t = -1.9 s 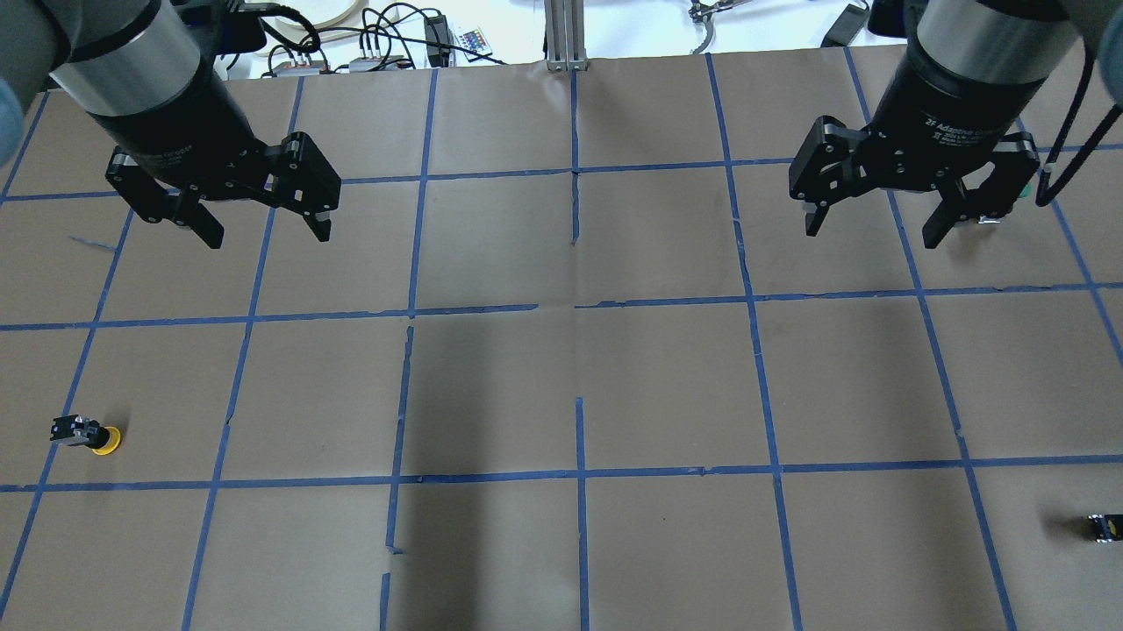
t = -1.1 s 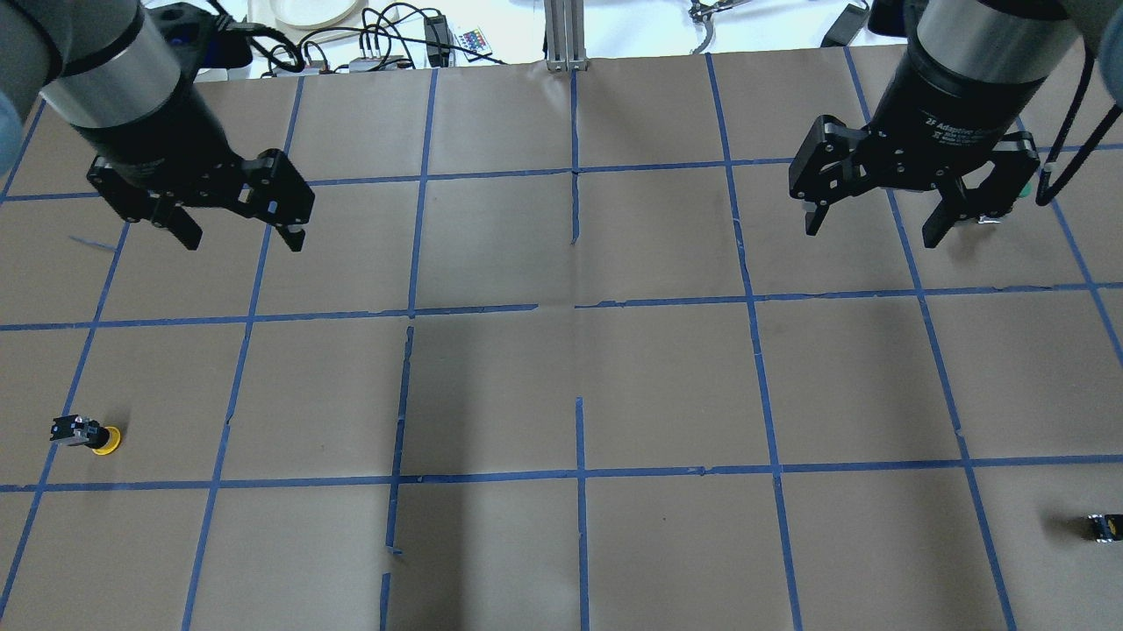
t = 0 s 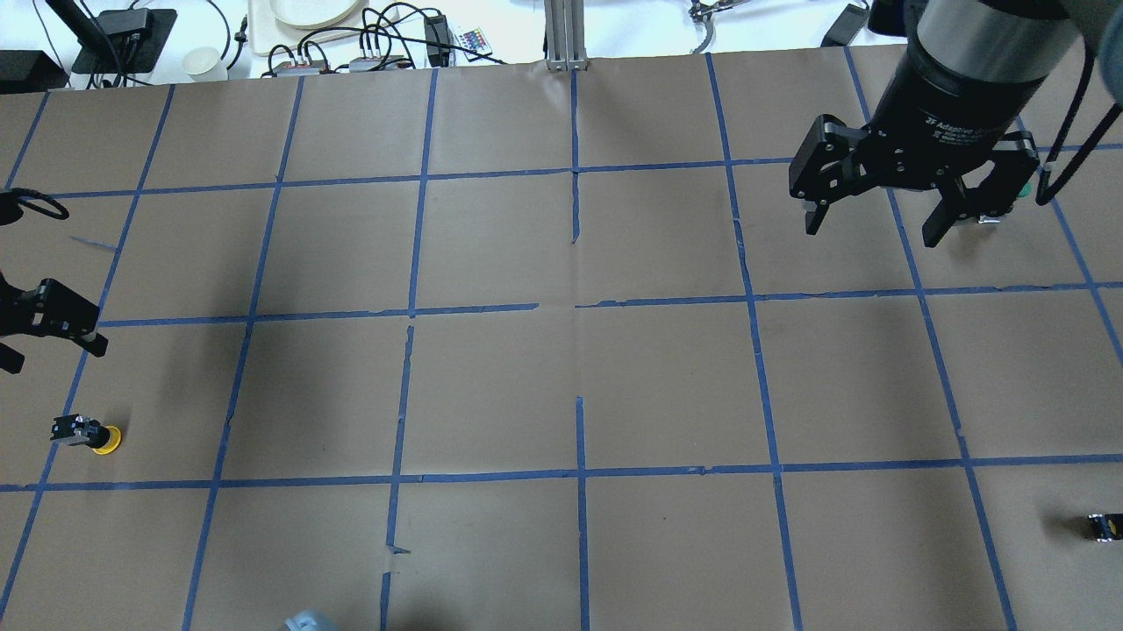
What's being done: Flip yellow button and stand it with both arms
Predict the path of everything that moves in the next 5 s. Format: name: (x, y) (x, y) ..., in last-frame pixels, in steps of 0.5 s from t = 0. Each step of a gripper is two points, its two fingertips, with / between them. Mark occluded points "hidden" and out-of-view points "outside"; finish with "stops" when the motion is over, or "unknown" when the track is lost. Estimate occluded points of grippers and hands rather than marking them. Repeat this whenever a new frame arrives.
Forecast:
yellow push button: (86, 435) (86, 435) (86, 435) (86, 435) (86, 435) (86, 435) (83, 418) (146, 357) (296, 288) (464, 232) (559, 158)
robot's left gripper: (11, 377)/(85, 363) (4, 388)/(66, 387) (31, 401)/(88, 404) (45, 420)/(103, 423) (47, 432)/(101, 431) (57, 433)/(94, 432) (56, 418)/(83, 418) (112, 357)/(133, 356) (270, 289)/(283, 284) (459, 239)/(469, 227) (561, 174)/(565, 146)
robot's right gripper: (815, 229)/(922, 240) (815, 229)/(922, 240) (815, 230)/(922, 241) (814, 235)/(921, 247) (813, 236)/(920, 247) (816, 235)/(923, 247) (824, 234)/(933, 246) (824, 236)/(933, 249) (801, 226)/(899, 272) (746, 170)/(810, 259) (705, 113)/(740, 210)

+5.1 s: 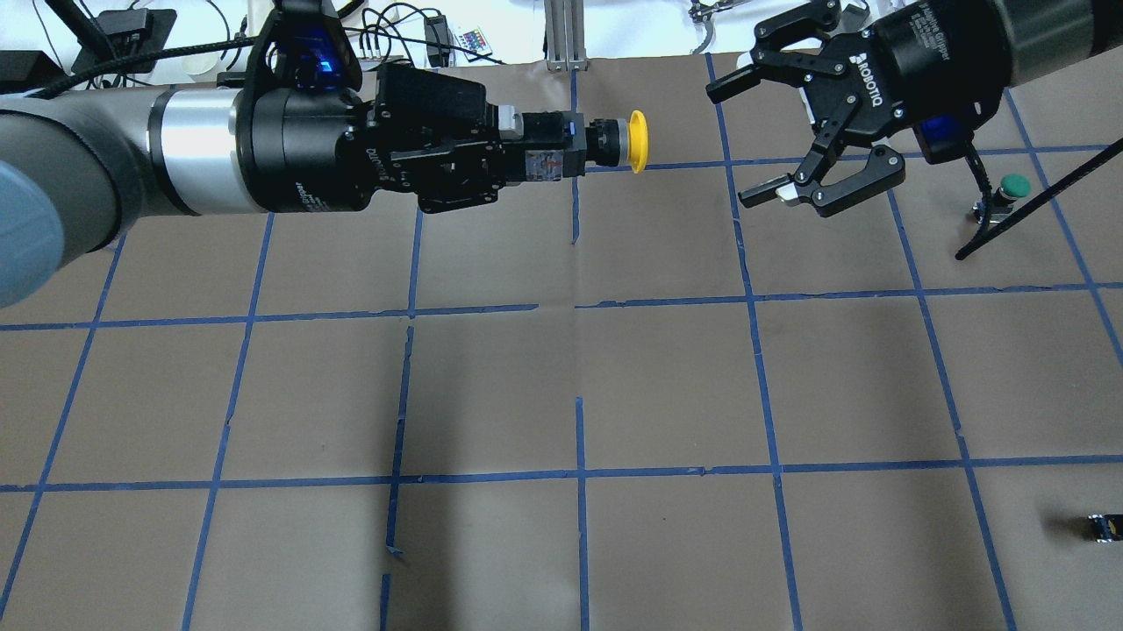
yellow push button: (576, 144) (582, 123) (584, 104) (584, 92) (584, 91) (584, 90) (584, 91) (589, 92) (627, 98) (665, 105) (757, 171)
robot's left gripper: (569, 163)/(571, 133) (578, 134)/(575, 98) (577, 122)/(577, 86) (576, 115)/(576, 74) (576, 117)/(576, 75) (576, 112)/(575, 69) (576, 113)/(576, 71) (577, 114)/(576, 72) (572, 122)/(571, 63) (553, 145)/(555, 44) (548, 107)/outside
robot's right gripper: (709, 103)/(739, 199) (714, 75)/(736, 176) (692, 65)/(713, 179) (656, 50)/(675, 167) (648, 23)/(661, 140) (642, 27)/(653, 141) (621, 43)/(633, 148) (612, 69)/(617, 119) (614, 68)/(619, 118) (651, 73)/(657, 121) (760, 143)/(777, 190)

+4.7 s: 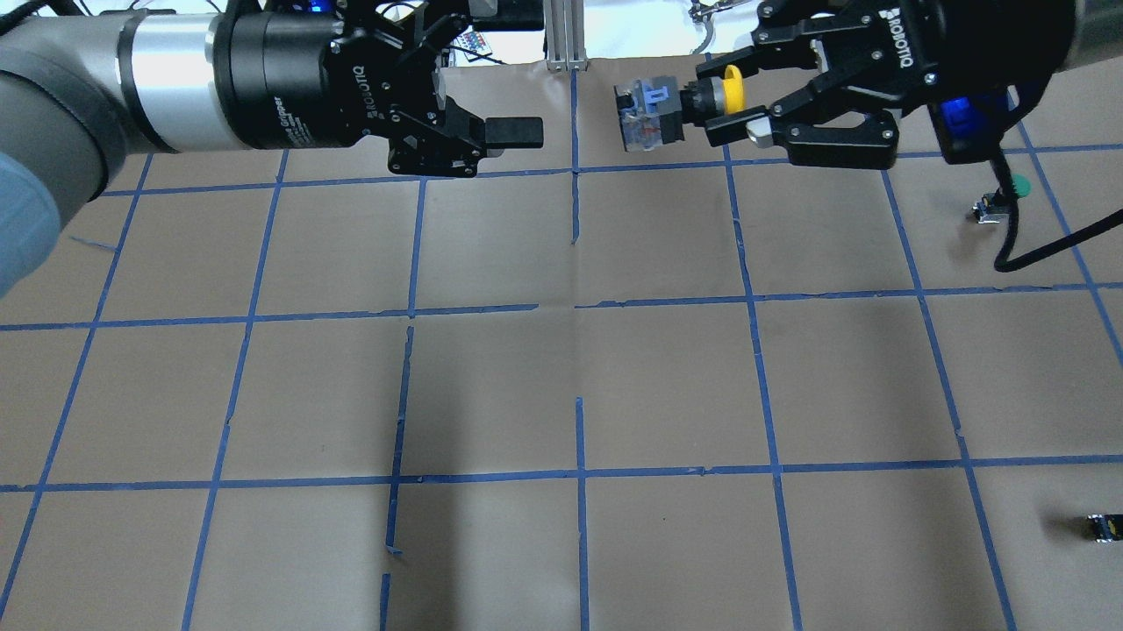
yellow push button: (679, 107) (802, 207) (924, 301) (1017, 315) (1049, 317) (1068, 315) (1065, 322) (1057, 327) (1048, 332) stops
robot's left gripper: (550, 128)/(553, 17) (547, 99)/outside (532, 118)/outside (510, 176)/(566, 96) (354, 227)/(440, 188) (268, 224)/(365, 209) (248, 207)/(343, 202) (218, 191)/(313, 192) (174, 178)/(278, 180) (184, 153)/(286, 151) (207, 121)/(305, 121)
robot's right gripper: (697, 86)/(705, 134) (791, 186)/(816, 230) (910, 271)/(950, 292) (1003, 299)/(1036, 294) (1043, 309)/(1062, 290) (1071, 319)/(1078, 295) (1074, 328)/(1072, 301) (1058, 337)/(1055, 312) (1056, 340)/(1052, 314) (1064, 350)/(1057, 299) (1107, 317)/(1105, 259)

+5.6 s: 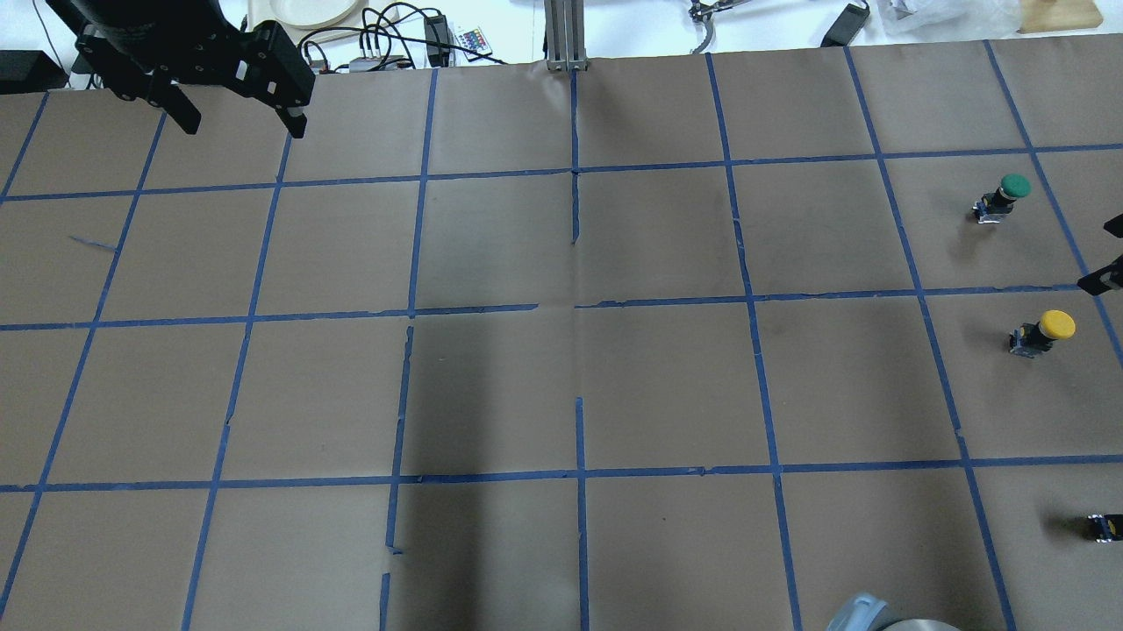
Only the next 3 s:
robot's left gripper: (207, 129)/(302, 131) (220, 114)/(313, 117) (226, 132)/(318, 135) (245, 164)/(336, 161) (218, 176)/(314, 177) (226, 166)/(320, 168) (234, 182)/(326, 185)
robot's right gripper: (1058, 272)/(1095, 226) (927, 257)/(989, 228) (855, 265)/(935, 247) (846, 270)/(947, 265) (812, 272)/(919, 281) stops

